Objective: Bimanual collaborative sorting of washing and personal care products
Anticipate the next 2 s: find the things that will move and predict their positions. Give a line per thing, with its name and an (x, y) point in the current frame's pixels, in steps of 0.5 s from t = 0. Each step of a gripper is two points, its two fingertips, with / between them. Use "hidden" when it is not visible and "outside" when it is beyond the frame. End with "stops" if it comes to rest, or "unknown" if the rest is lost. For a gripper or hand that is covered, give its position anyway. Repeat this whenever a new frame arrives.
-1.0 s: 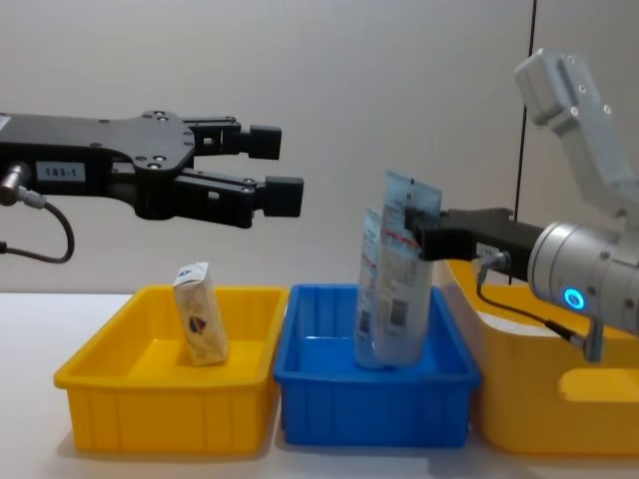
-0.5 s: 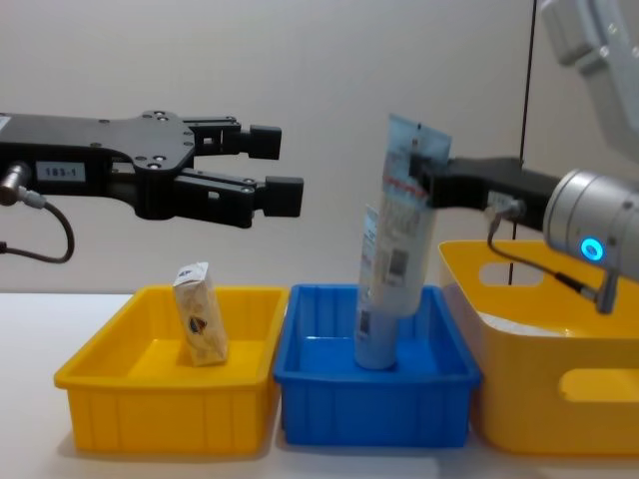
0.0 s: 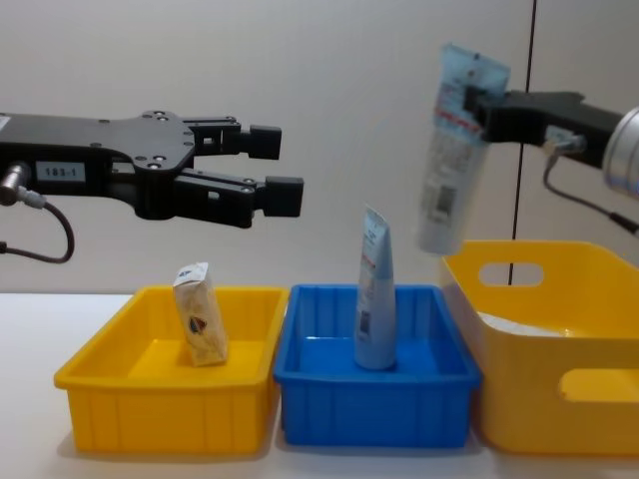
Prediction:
light blue and white tube: (460, 149) (499, 162) (526, 206) (545, 270) (564, 335)
right gripper: (465, 99)/(473, 98) (504, 114)/(511, 113) (510, 128)/(529, 125) (495, 140)/(533, 133) (480, 153)/(537, 141)

